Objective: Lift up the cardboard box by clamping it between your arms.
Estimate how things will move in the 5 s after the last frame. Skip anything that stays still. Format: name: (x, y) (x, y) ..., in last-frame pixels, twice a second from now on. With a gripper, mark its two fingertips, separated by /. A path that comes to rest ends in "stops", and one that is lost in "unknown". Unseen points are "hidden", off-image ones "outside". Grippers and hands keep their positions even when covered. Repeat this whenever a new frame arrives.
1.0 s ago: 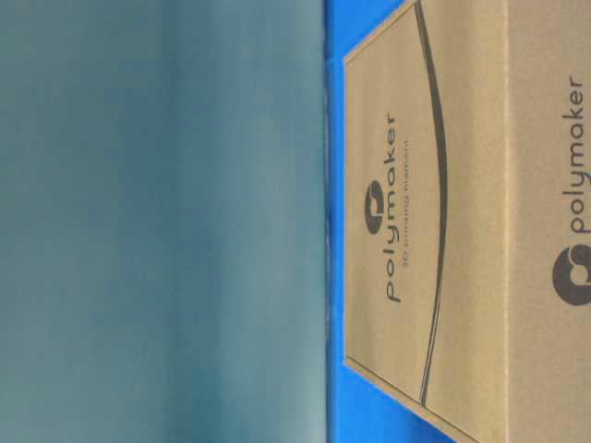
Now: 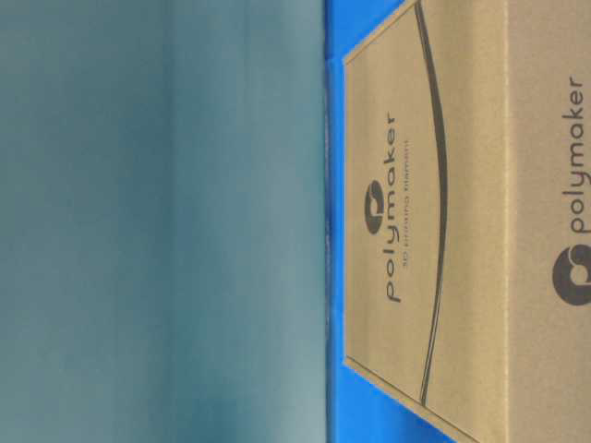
brown Polymaker cardboard box: (480, 216) (480, 216) (480, 216) (480, 216) (480, 216) (481, 222) (481, 219) (472, 217) (345, 215) (217, 214) (87, 212)
left gripper: outside outside outside outside (440, 432)/(466, 441) (443, 412)/(471, 438) (443, 406)/(471, 434) (435, 404)/(462, 432) (319, 404)/(332, 432) (202, 403)/(201, 431) (84, 402)/(69, 430)
right gripper: outside outside outside outside (441, 13)/(466, 0) (447, 34)/(471, 8) (447, 31)/(471, 5) (439, 29)/(462, 4) (324, 28)/(335, 3) (210, 27)/(207, 3) (92, 25)/(78, 3)

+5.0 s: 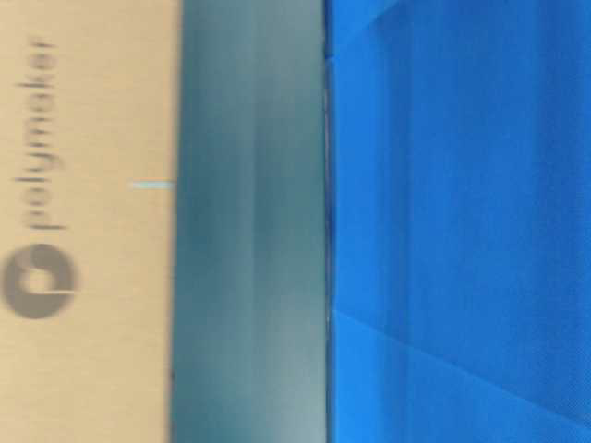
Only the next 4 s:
brown Polymaker cardboard box: (97, 212) (46, 207) (32, 203) (66, 194) (236, 189) (372, 201) (409, 207) (445, 213) (473, 217)
left gripper: (92, 402)/(78, 431) outside outside (70, 388)/(55, 416) (230, 389)/(235, 421) (340, 397)/(359, 426) (376, 401)/(399, 429) (413, 405)/(438, 431) (440, 408)/(468, 434)
right gripper: (102, 26)/(88, 3) outside outside (61, 14)/(45, 0) (203, 11)/(203, 0) (327, 19)/(345, 0) (368, 23)/(388, 2) (410, 27)/(432, 3) (441, 30)/(465, 5)

